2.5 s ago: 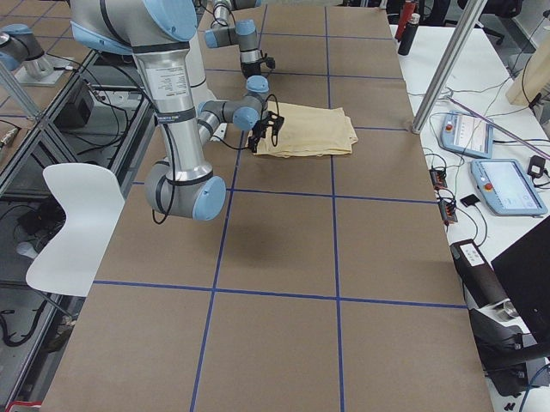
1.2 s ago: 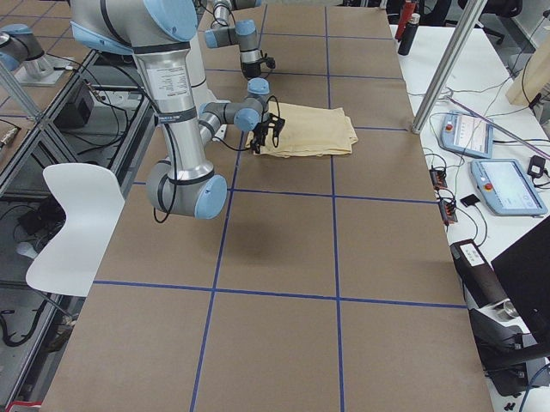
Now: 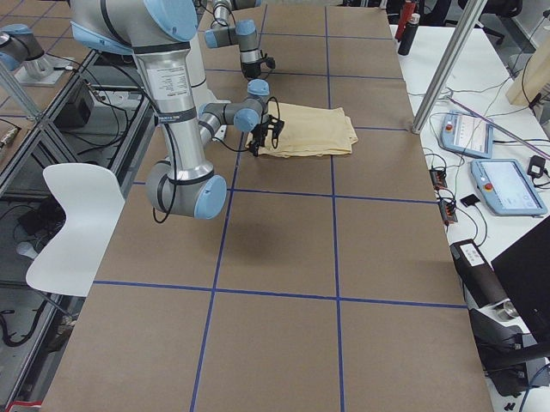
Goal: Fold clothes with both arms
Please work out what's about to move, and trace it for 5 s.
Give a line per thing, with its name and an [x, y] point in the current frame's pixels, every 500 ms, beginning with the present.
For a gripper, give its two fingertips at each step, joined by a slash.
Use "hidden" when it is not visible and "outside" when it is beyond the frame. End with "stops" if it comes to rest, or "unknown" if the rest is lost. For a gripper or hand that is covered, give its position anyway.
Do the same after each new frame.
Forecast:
pale yellow shirt: [303, 130] [303, 130] [301, 130] [300, 130] [298, 130] [294, 130] [290, 130] [292, 129] [300, 128] [305, 128] [308, 130]
robot's left gripper: [258, 105]/[258, 105] [257, 105]/[258, 105] [257, 105]/[258, 105] [257, 105]/[257, 105] [253, 106]/[253, 106] [237, 106]/[237, 107] [241, 103]/[241, 104] [266, 90]/[266, 90] [288, 85]/[288, 85] [305, 91]/[305, 91] [316, 97]/[316, 97]
robot's right gripper: [262, 147]/[256, 156] [261, 149]/[257, 155] [260, 151]/[259, 152] [260, 148]/[259, 149] [255, 147]/[254, 147] [239, 145]/[239, 146] [243, 139]/[242, 140] [265, 128]/[264, 129] [291, 125]/[291, 126] [312, 126]/[312, 127] [322, 129]/[322, 129]

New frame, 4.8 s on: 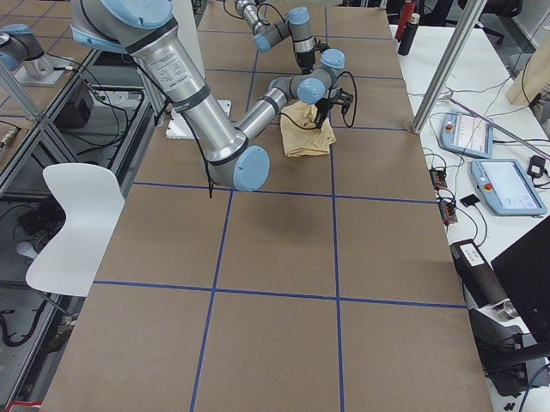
robot's left gripper: [311, 94]/[312, 94] [320, 100]/[320, 100] [322, 94]/[326, 97] [321, 73]/[327, 79] [322, 60]/[326, 67] [322, 59]/[327, 66] [322, 59]/[327, 66] [323, 57]/[328, 64] stops
robot's right gripper: [318, 127]/[318, 128] [326, 131]/[326, 131] [335, 126]/[332, 133] [331, 110]/[327, 127] [310, 115]/[309, 129] [310, 121]/[310, 133] [320, 123]/[320, 134] [338, 121]/[340, 133] [340, 109]/[342, 122] [321, 114]/[322, 126] [314, 119]/[315, 130]

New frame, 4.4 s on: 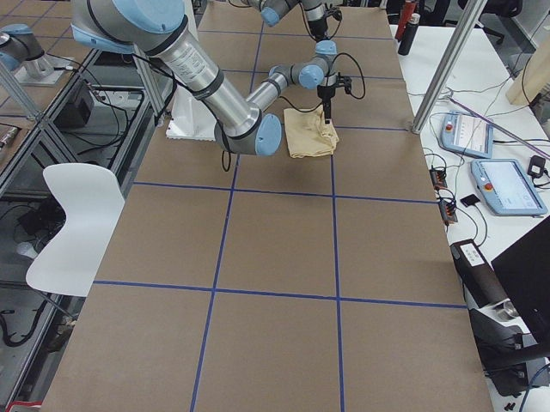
robot's left gripper: [324, 54]/[329, 61] [324, 54]/[329, 61] [323, 54]/[329, 61] [324, 54]/[329, 60] [325, 53]/[330, 60] [324, 53]/[330, 60] [324, 53]/[329, 60] [324, 53]/[330, 60] [325, 52]/[330, 58] [333, 35]/[333, 43] [342, 8]/[339, 17]
robot's right gripper: [326, 111]/[328, 123] [314, 117]/[315, 129] [319, 121]/[321, 132] [331, 120]/[333, 133] [335, 119]/[339, 131] [329, 119]/[331, 131] [328, 124]/[331, 136] [335, 127]/[338, 139] [347, 126]/[351, 138] [365, 134]/[371, 148] [380, 163]/[390, 182]

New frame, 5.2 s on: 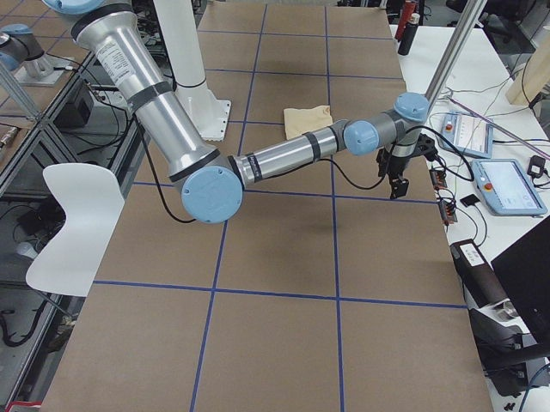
robot's left gripper: outside/[340, 8] outside outside/[314, 3] outside outside outside outside stops
robot's right gripper: [381, 176]/[393, 197] [372, 207]/[383, 230] [350, 235]/[355, 262] [323, 240]/[323, 268] [320, 234]/[317, 262] [314, 237]/[312, 266] [313, 233]/[310, 263] [309, 239]/[306, 268] [298, 252]/[296, 282] stops

